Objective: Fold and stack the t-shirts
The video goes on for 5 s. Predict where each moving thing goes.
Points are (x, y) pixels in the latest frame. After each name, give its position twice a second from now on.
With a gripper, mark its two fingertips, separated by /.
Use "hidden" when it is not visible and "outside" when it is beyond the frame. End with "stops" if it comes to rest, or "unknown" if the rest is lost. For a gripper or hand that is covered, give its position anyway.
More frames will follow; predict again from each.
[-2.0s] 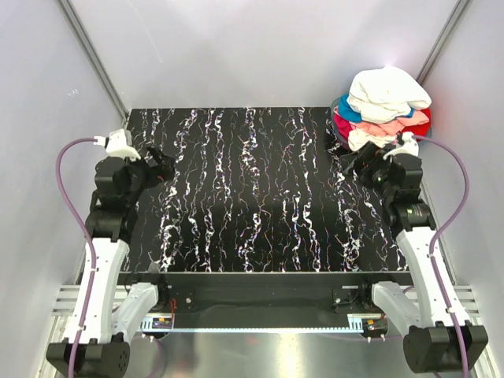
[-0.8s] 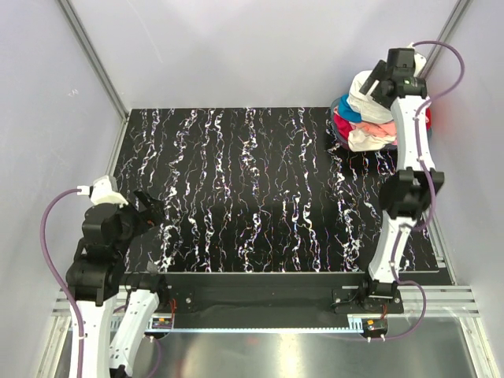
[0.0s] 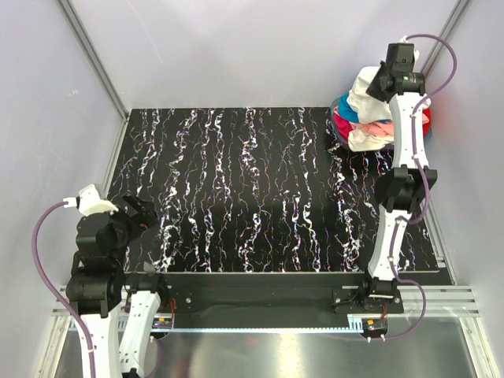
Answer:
white printed t-shirt: (387, 93) (315, 101) (276, 248) (274, 249) (274, 249) (274, 249) (274, 249) (273, 240) (272, 235) stops
robot's left gripper: (124, 217)/(152, 202) (125, 217)/(152, 201) (137, 214)/(162, 201) (160, 222)/(181, 210) (188, 233)/(211, 226) (192, 235)/(215, 227) (193, 234)/(216, 226) (194, 233)/(218, 226) (200, 257)/(225, 253) (203, 265)/(228, 261) (201, 268)/(226, 263)
robot's right gripper: (371, 93)/(371, 93) (389, 51)/(409, 60) (345, 179)/(366, 197) (324, 225)/(343, 242) (333, 247)/(346, 260) (332, 248)/(342, 259) (332, 254)/(333, 255) (314, 207)/(314, 207) (324, 177)/(332, 186) (343, 215)/(353, 227) (336, 217)/(340, 222)

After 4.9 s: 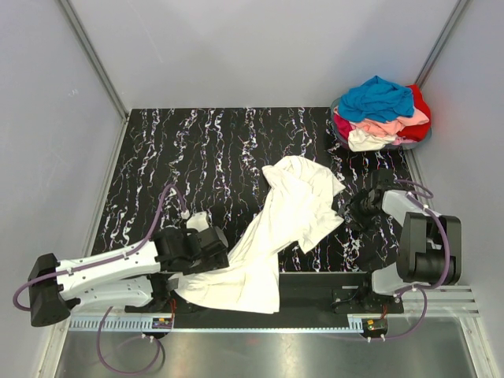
white printed t-shirt: (272, 235) (286, 221) (301, 211) (302, 214) (302, 217) (302, 217) (299, 219) stops
robot's left gripper: (201, 268)/(226, 263) (198, 269)/(223, 263) (205, 269)/(230, 264) (230, 272)/(252, 270) (235, 280)/(251, 278) (244, 280)/(244, 280) (235, 263)/(236, 263) (223, 263)/(229, 263) (217, 263)/(230, 261) (229, 260)/(233, 259) (218, 264)/(231, 261)
robot's right gripper: (337, 215)/(345, 225) (347, 198)/(347, 198) (377, 160)/(377, 160) (371, 181)/(371, 181) (371, 180)/(371, 180) (371, 180)/(371, 180) (369, 180)/(369, 180) (366, 182)/(366, 182) (363, 188)/(363, 188) stops

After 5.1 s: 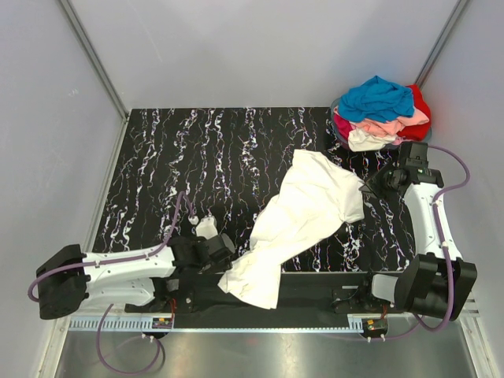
white printed t-shirt: (298, 220) (298, 220) (295, 222) (261, 205) (294, 206) (267, 216) (225, 215) (225, 217) (225, 218) (225, 218) (229, 214)
robot's left gripper: (218, 266)/(230, 263) (227, 264)/(231, 264) (222, 252)/(222, 252) (160, 176)/(160, 176) (61, 156)/(61, 156) (142, 146)/(142, 146) (130, 120)/(139, 118) (126, 151)/(151, 140) (133, 206)/(158, 193) (133, 214)/(157, 200) (133, 212)/(156, 198)
robot's right gripper: (361, 189)/(361, 189) (361, 189)/(361, 189) (361, 187)/(361, 187) (401, 139)/(401, 139) (468, 142)/(468, 142) (342, 72)/(342, 72) (300, 135)/(320, 145) (284, 110)/(305, 119) (269, 156)/(285, 159) (268, 157)/(284, 159) (280, 155)/(280, 155)

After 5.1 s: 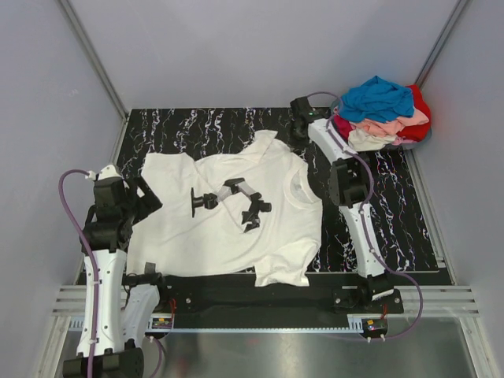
white printed t-shirt: (230, 213) (249, 198) stops
robot's left gripper: (133, 212)/(156, 198) (131, 210)/(155, 196) (131, 210)/(154, 196) (131, 210)/(154, 196) (130, 210)/(153, 196) (130, 210)/(152, 196) (128, 210)/(151, 195) (127, 210)/(150, 195) (126, 210)/(149, 195) (126, 210)/(149, 195) (121, 212)/(144, 197)
robot's right gripper: (293, 151)/(293, 151) (309, 140)/(321, 144) (302, 130)/(317, 137) (287, 125)/(299, 131) (284, 132)/(295, 138) (283, 134)/(294, 140) (276, 128)/(286, 135) (262, 100)/(271, 110) (270, 92)/(285, 104) (280, 116)/(292, 128) (272, 119)/(284, 131)

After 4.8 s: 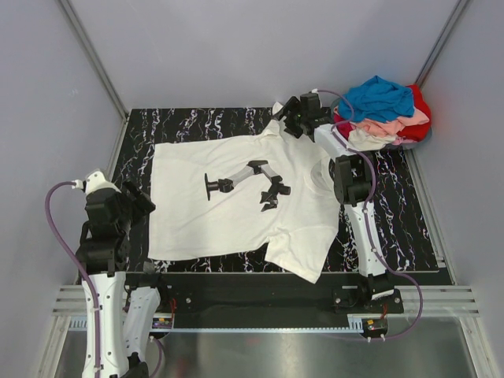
robot's left gripper: (124, 211)/(147, 196) (120, 212)/(143, 197) (118, 212)/(141, 196) (114, 213)/(136, 196) (125, 211)/(146, 197) (173, 245)/(196, 233) (171, 267)/(187, 246) (162, 264)/(171, 247) (162, 252)/(162, 251) (161, 245)/(161, 245) (160, 242)/(160, 242)
robot's right gripper: (273, 119)/(285, 130) (268, 121)/(280, 132) (255, 114)/(265, 124) (254, 103)/(269, 113) (298, 131)/(320, 145) (278, 230)/(305, 236) (287, 239)/(313, 245) (286, 236)/(311, 243) (295, 255)/(322, 262) (304, 272)/(325, 276) (305, 272)/(315, 274)

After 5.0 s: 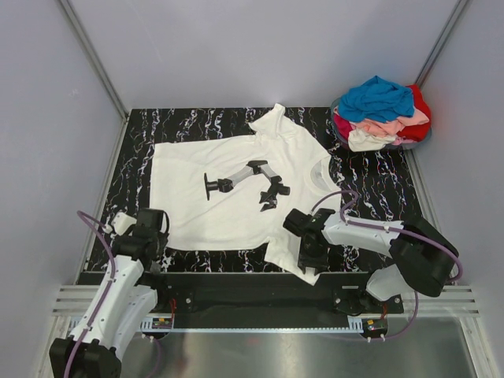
white printed t-shirt: (250, 195) (250, 195) (250, 195) (250, 194) (250, 194) (250, 189) (247, 182) stops
robot's left gripper: (160, 242)/(160, 242) (159, 241)/(159, 241) (159, 240)/(160, 240) (161, 240)/(161, 240) (170, 242)/(170, 242) (168, 236)/(168, 235) (166, 223)/(166, 222) (160, 222)/(161, 221) (138, 205)/(155, 193) (144, 223)/(159, 213) (152, 231)/(166, 223)
robot's right gripper: (305, 272)/(315, 274) (300, 271)/(320, 273) (301, 270)/(314, 271) (308, 267)/(308, 267) (321, 252)/(321, 252) (317, 212)/(317, 212) (309, 180)/(309, 180) (301, 168)/(301, 168) (299, 138)/(321, 143) (293, 183)/(310, 190) (287, 186)/(299, 192)

